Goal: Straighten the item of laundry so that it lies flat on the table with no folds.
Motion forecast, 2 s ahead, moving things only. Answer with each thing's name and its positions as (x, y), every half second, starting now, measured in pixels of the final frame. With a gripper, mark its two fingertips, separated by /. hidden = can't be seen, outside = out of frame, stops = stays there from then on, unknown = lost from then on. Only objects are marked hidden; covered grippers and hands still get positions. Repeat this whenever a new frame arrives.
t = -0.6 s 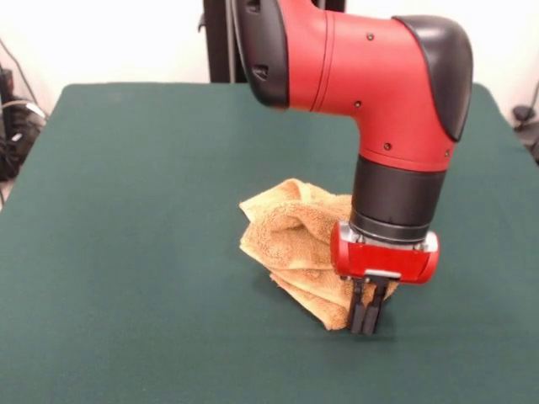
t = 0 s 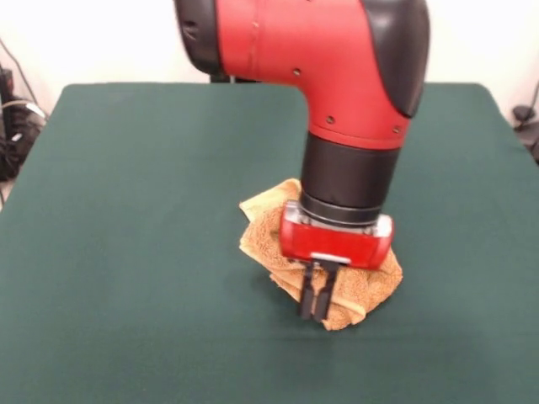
gripper: (308, 317)/(308, 317) (307, 279)/(307, 279) (355, 271)/(319, 264) (363, 273)/(318, 265) (353, 298)/(313, 290)

